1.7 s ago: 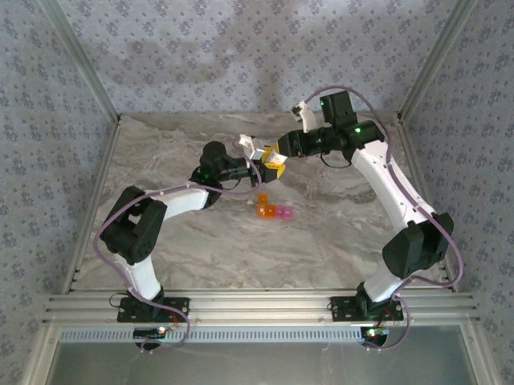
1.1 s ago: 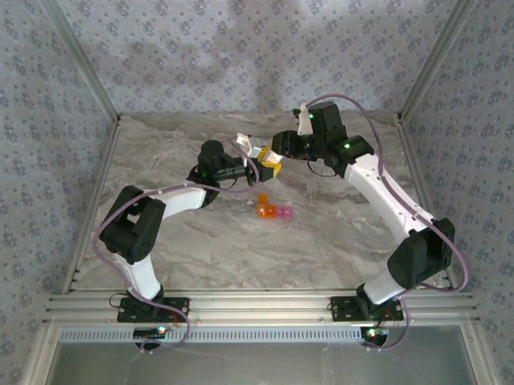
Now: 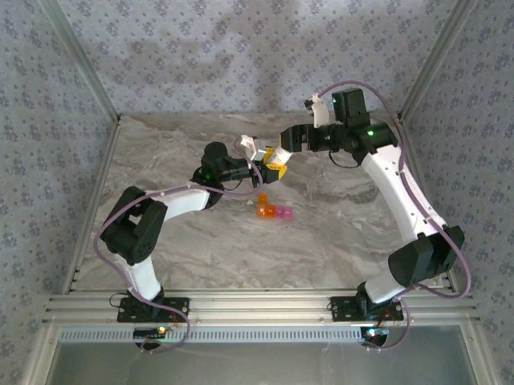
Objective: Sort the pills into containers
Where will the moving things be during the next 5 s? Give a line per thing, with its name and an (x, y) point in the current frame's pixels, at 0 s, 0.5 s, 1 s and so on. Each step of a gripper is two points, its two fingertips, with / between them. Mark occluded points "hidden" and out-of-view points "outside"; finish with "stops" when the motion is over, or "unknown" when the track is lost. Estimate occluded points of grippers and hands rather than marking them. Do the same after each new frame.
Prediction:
robot's right gripper: (280, 141)/(300, 139) (278, 147)/(295, 144) (279, 148)/(292, 145) (280, 148)/(288, 147) (276, 146)/(285, 148) (281, 139)/(300, 144) (282, 148)/(297, 147) (281, 150)/(290, 149) (280, 151)/(288, 152) (275, 149)/(289, 155) (280, 143)/(298, 147)

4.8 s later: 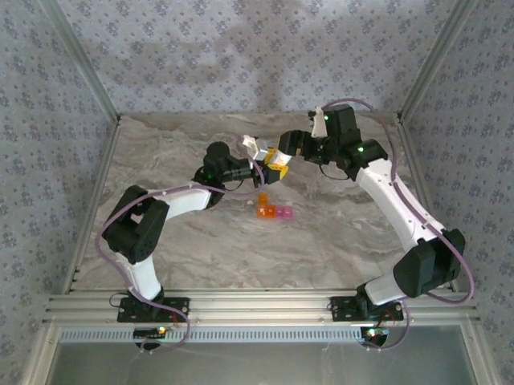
white pill bottle with orange label: (280, 159) (280, 159) (286, 160) (303, 160) (316, 163) (321, 176) (327, 188) (327, 189) (327, 188) hidden hidden
robot's left gripper: (283, 157)/(287, 167) (283, 157)/(287, 167) (283, 156)/(286, 166) (272, 155)/(283, 177) (254, 152)/(271, 173) (236, 151)/(258, 165) (218, 152)/(244, 158) (217, 151)/(243, 156) (213, 153)/(241, 157) (237, 159)/(242, 160) (247, 172)/(247, 172)
robot's right gripper: (280, 145)/(298, 150) (277, 148)/(293, 151) (279, 150)/(288, 151) (295, 142)/(304, 144) (320, 153)/(330, 155) (325, 170)/(335, 172) (326, 179)/(335, 181) (321, 181)/(339, 186) (314, 163)/(335, 169) (285, 185)/(307, 186) (281, 206)/(303, 206)

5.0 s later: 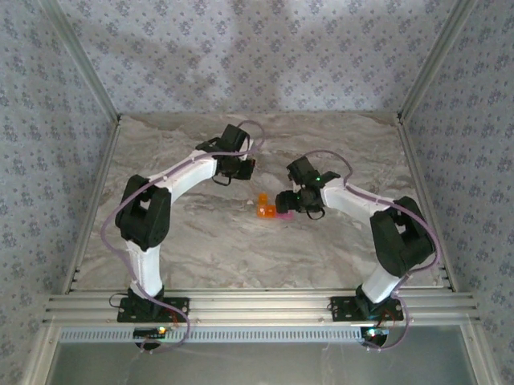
robot's left gripper: (248, 173)/(248, 173) (251, 175)/(252, 175) (255, 180)/(256, 181) (260, 185)/(260, 185) (264, 189)/(264, 189) (264, 197)/(264, 197) (258, 195)/(258, 195) (254, 199)/(255, 199) (255, 200)/(255, 200) (257, 207)/(257, 207) (263, 212)/(263, 212)

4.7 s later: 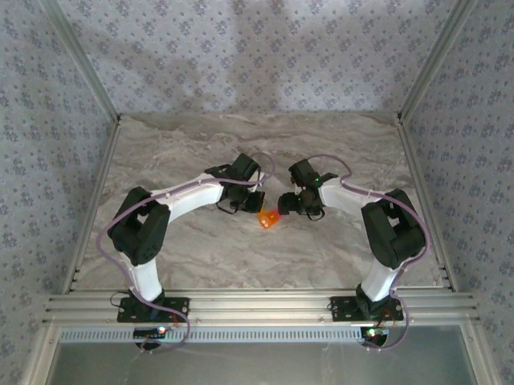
robot's left gripper: (259, 209)/(259, 209) (265, 215)/(265, 215) (268, 220)/(268, 220) (268, 222)/(268, 222) (268, 224)/(269, 224) (269, 224)/(269, 224) (266, 221)/(267, 221) (247, 191)/(266, 197) (219, 161)/(248, 166) (171, 157)/(202, 158) (136, 170)/(168, 166)
robot's right gripper: (284, 210)/(303, 211) (284, 210)/(303, 211) (283, 210)/(303, 211) (283, 210)/(303, 211) (283, 210)/(303, 211) (282, 210)/(302, 210) (281, 208)/(301, 209) (281, 202)/(300, 203) (288, 173)/(312, 176) (336, 145)/(365, 156) (379, 154)/(406, 172)

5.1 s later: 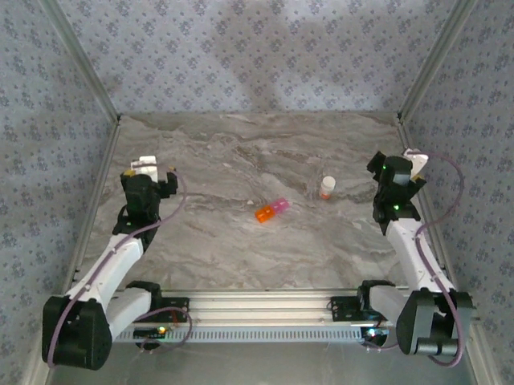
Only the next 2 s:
robot's left gripper: (136, 171)/(167, 169) (145, 189)/(173, 189) (153, 187)/(180, 188) (149, 182)/(175, 181) (149, 182)/(175, 181)
robot's right gripper: (385, 156)/(412, 174) (378, 173)/(407, 186) (356, 186)/(383, 193) (348, 182)/(376, 185) (345, 182)/(373, 185)

